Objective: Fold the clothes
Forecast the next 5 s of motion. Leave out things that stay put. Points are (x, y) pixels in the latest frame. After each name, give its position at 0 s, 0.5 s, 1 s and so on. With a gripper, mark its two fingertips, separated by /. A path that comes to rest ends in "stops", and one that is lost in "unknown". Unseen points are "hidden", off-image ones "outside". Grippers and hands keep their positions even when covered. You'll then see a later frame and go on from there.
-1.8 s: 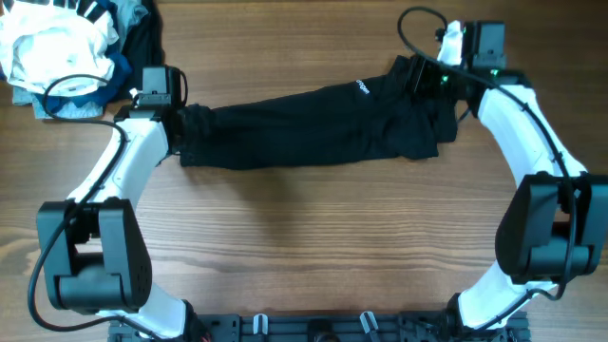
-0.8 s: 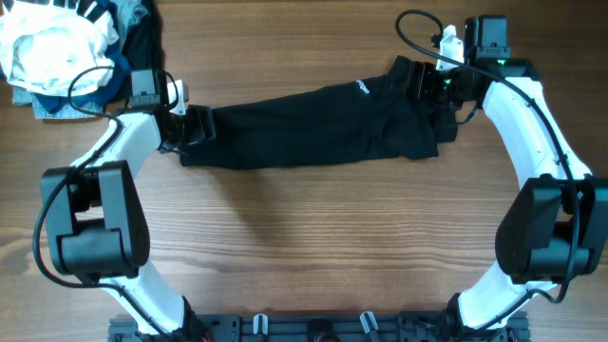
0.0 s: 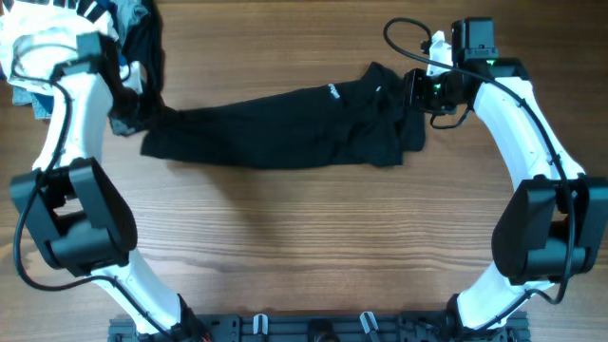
black shirt with white logo: (300, 126) (306, 125) (322, 125) (322, 125) (322, 125) (328, 125) (339, 124) (361, 123) (361, 123) (361, 123) (376, 124)
robot's left gripper: (162, 123)/(163, 122) (200, 104)/(201, 104) (265, 106)/(272, 106) (247, 114)/(288, 118) (226, 117)/(268, 117) (211, 115)/(253, 112) (212, 114)/(253, 111) (212, 115)/(253, 110) (181, 110)/(222, 98) stops
robot's right gripper: (394, 95)/(411, 98) (395, 94)/(413, 99) (395, 94)/(414, 99) (394, 93)/(415, 99) (394, 102)/(420, 110) (392, 105)/(416, 120) (406, 113)/(410, 117) (455, 96)/(459, 99) (427, 91)/(454, 99) (433, 118)/(458, 127) (444, 122)/(444, 122)

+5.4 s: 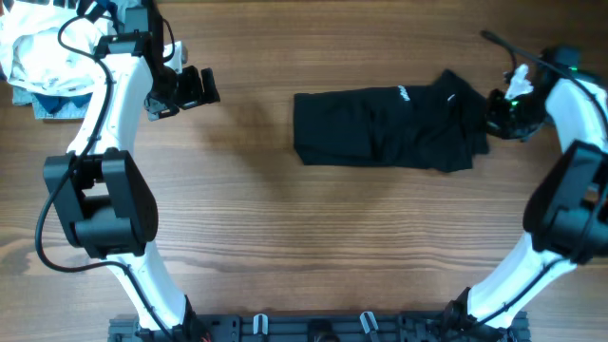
black shirt with white logo: (395, 125) (391, 124) (365, 131) (362, 132) (362, 132) (358, 131) (348, 128) stops
robot's left gripper: (179, 111)/(219, 99) (175, 109)/(216, 97) (174, 105)/(215, 94) (174, 102)/(215, 91) (174, 102)/(215, 91) (174, 101)/(215, 90) (174, 100)/(215, 89) (200, 100)/(238, 89) (286, 112)/(321, 112) (298, 128)/(332, 131) (320, 128)/(320, 128)
robot's right gripper: (478, 123)/(479, 123) (415, 91)/(416, 91) (325, 132)/(344, 128) (325, 103)/(352, 97) (332, 115)/(352, 113) (310, 109)/(310, 109) (283, 114)/(306, 114) (392, 61)/(427, 74) (445, 69)/(481, 86) stops

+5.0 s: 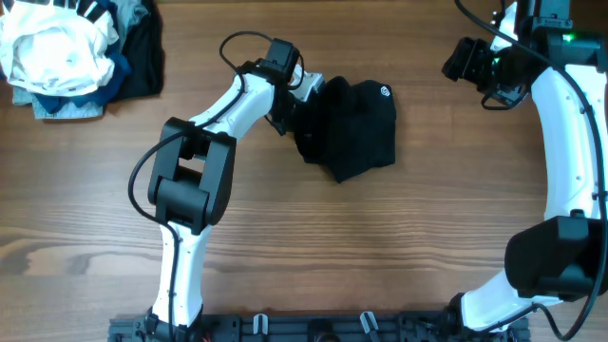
black shirt with white logo: (348, 126) (274, 69) (177, 14) (81, 13) (10, 25) (37, 32) (44, 35) (45, 38) (48, 40) (53, 41) (68, 43)
robot's left gripper: (320, 128)/(320, 128) (275, 68)/(276, 67) outside outside outside (46, 52)/(54, 35) (44, 85)/(61, 48) (40, 64)/(70, 30) outside (41, 46)/(76, 22) (50, 46)/(87, 23)
robot's right gripper: (446, 68)/(482, 84) (446, 67)/(482, 84) (441, 79)/(477, 96) (432, 102)/(468, 118) (432, 102)/(467, 118) (431, 99)/(467, 115) (431, 96)/(467, 113) (431, 96)/(467, 112) (429, 101)/(466, 117) (429, 107)/(466, 122) (429, 106)/(466, 121)

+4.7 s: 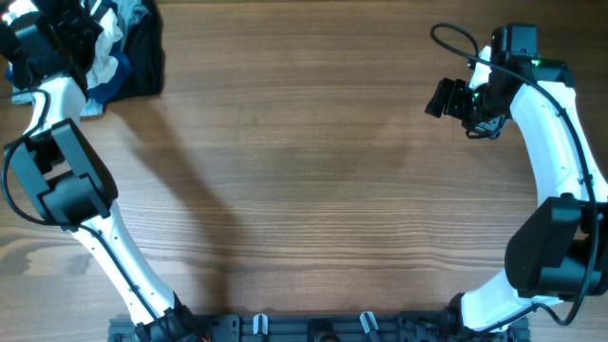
black shirt with white logo: (55, 41) (76, 44) (56, 51) stops
robot's left gripper: (43, 45)/(78, 21) (57, 33)/(96, 10) outside (37, 8)/outside stops
robot's right gripper: (429, 108)/(466, 123) (429, 101)/(466, 116) (433, 73)/(477, 86) (451, 77)/(504, 83) (489, 120)/(557, 125) (495, 116)/(563, 124) (454, 167)/(505, 169) (442, 175)/(496, 174) stops

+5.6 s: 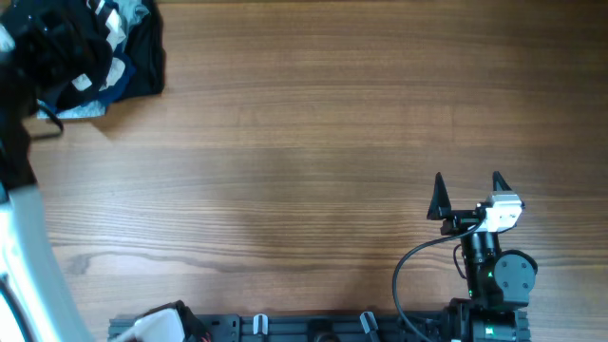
robot's left gripper: (12, 49)/(74, 21) (126, 144)/(181, 147) (170, 174)/(221, 187) (158, 175)/(211, 183) (155, 179)/(207, 183) stops

